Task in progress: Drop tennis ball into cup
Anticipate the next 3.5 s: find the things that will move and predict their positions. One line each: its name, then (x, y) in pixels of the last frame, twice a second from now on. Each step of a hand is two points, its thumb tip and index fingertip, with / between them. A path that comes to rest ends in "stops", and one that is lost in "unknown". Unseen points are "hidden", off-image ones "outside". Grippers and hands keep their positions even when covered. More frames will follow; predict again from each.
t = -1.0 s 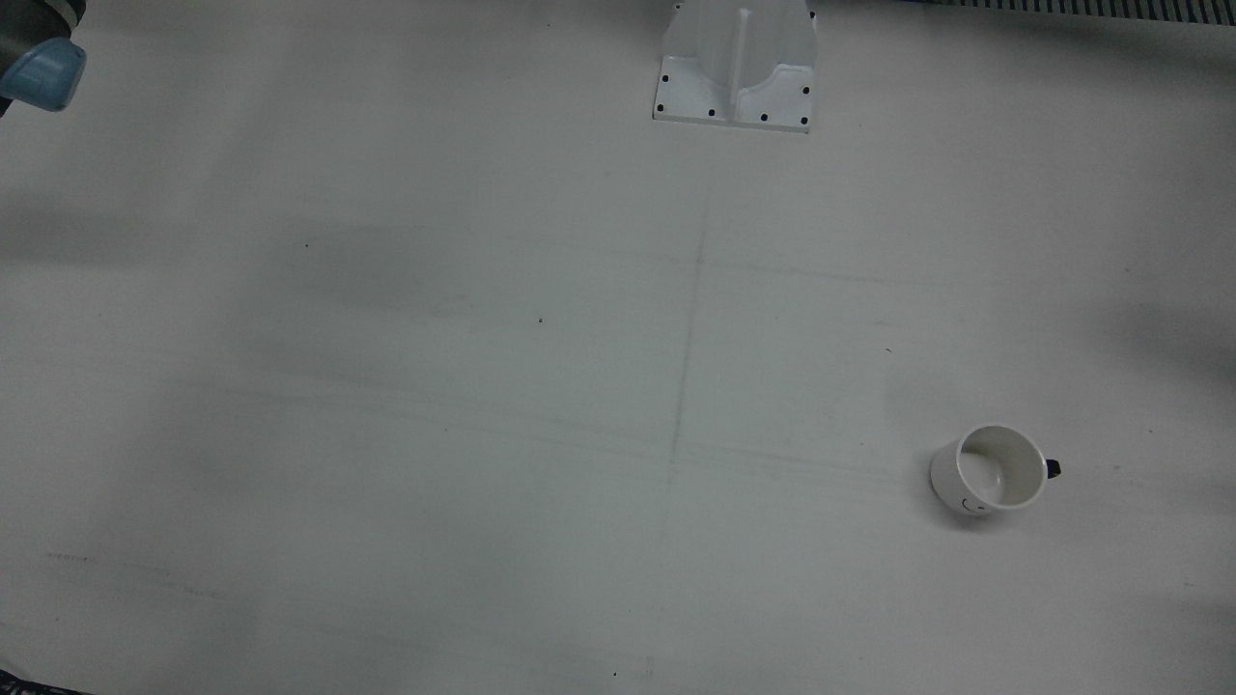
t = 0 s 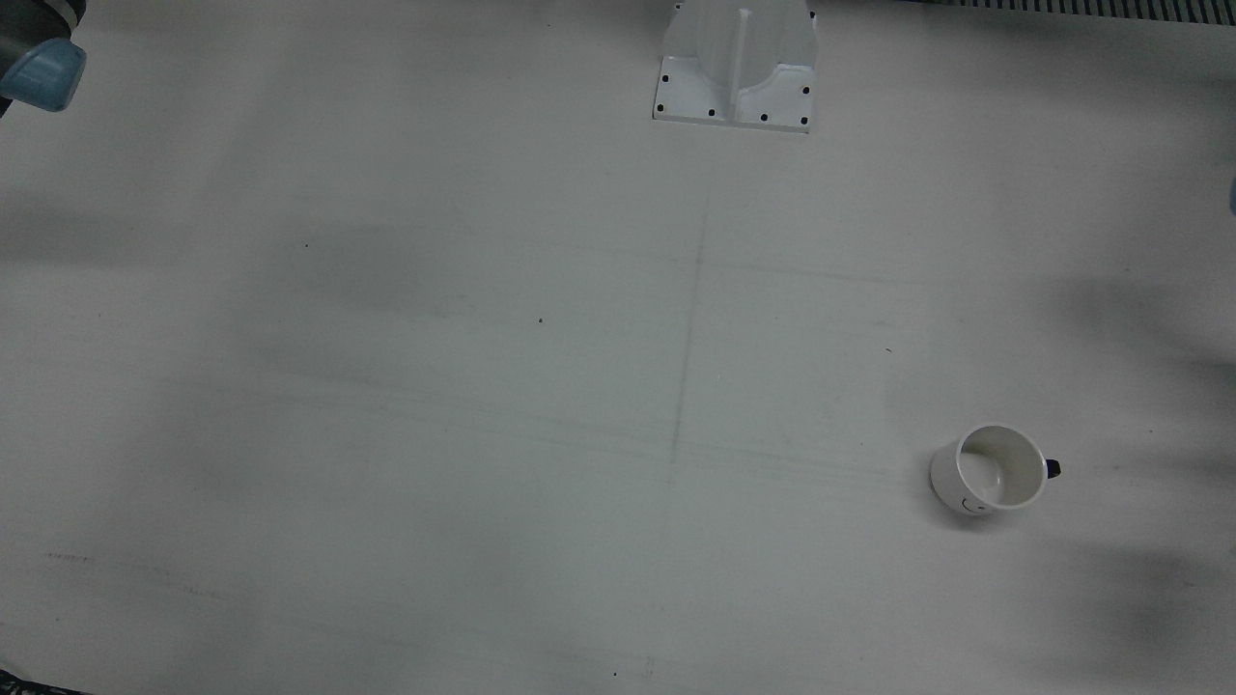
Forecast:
yellow tennis ball: hidden hidden (1105, 469) (1061, 472) (1016, 475) (981, 477) stops
five-fingered robot hand: outside outside (1055, 439)/(1016, 513) (1041, 427)/(1000, 513) (1027, 415)/(984, 512) (1016, 405)/(971, 512) outside outside

